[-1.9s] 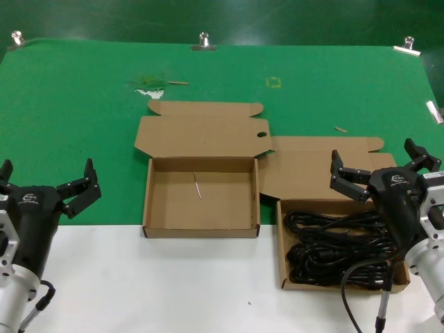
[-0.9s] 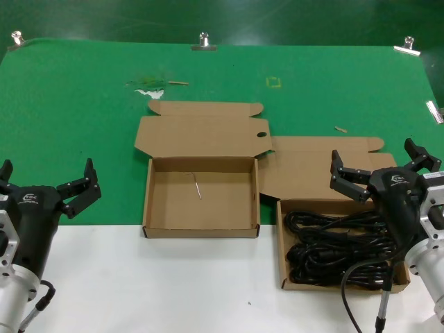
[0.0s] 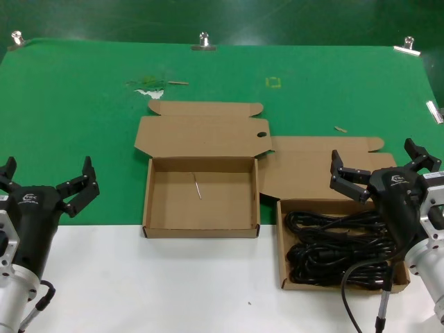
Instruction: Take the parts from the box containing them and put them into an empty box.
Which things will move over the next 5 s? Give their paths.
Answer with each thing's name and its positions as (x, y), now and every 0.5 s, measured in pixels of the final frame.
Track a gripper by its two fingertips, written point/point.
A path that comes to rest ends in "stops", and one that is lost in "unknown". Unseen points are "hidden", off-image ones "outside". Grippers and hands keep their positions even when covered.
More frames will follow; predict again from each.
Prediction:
robot's left gripper: (21, 159)/(94, 160) (34, 154)/(85, 155) (47, 151)/(75, 152) (57, 150)/(66, 150) stops
robot's right gripper: (338, 154)/(409, 144) (338, 154)/(409, 144) (337, 154)/(405, 143) (335, 160)/(399, 145) (315, 173)/(370, 135) (300, 203)/(328, 137) (354, 264)/(334, 193) (361, 275)/(328, 212) (350, 276)/(319, 216) (348, 278)/(321, 219) (337, 275)/(313, 217)

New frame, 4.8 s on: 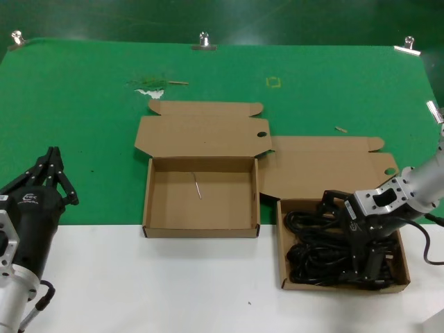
bundled black power cord: (339, 254) (339, 254) (338, 253) (337, 252) (337, 251) (334, 243) (310, 218) (279, 193) (242, 186) (219, 185) (198, 186)
robot's right gripper: (340, 277)/(315, 218) (335, 274)/(312, 221) (328, 272)/(312, 236) (321, 263)/(313, 245) (321, 262)/(316, 249) (323, 248)/(318, 236) (297, 214)/(293, 201) (254, 200)/(250, 187) (217, 194)/(214, 181) (197, 188)/(195, 175) (177, 193)/(175, 180)

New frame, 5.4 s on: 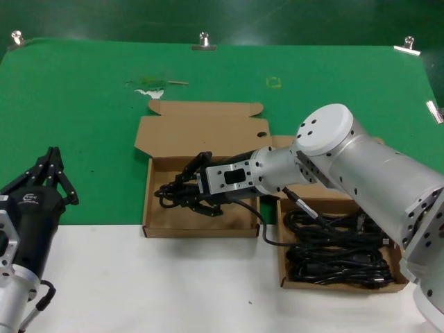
bundled black power cord: (198, 191) (206, 185) (203, 185) (197, 188) (192, 192) (187, 196) stops
robot's left gripper: (59, 150)/(64, 150) (59, 150)/(64, 150) (59, 150)/(64, 150) (59, 150)/(64, 150) (58, 150)/(64, 150) (52, 151)/(70, 151) (40, 153)/(80, 153) (25, 157)/(91, 158) (19, 160)/(96, 161) stops
robot's right gripper: (177, 200)/(175, 187) (186, 196)/(184, 183) (183, 194)/(181, 182) (182, 199)/(179, 178) (184, 205)/(178, 165) (171, 223)/(171, 165) (153, 225)/(175, 165) (170, 205)/(211, 156) (223, 180)/(278, 147) (303, 160)/(369, 144) (339, 153)/(409, 144)

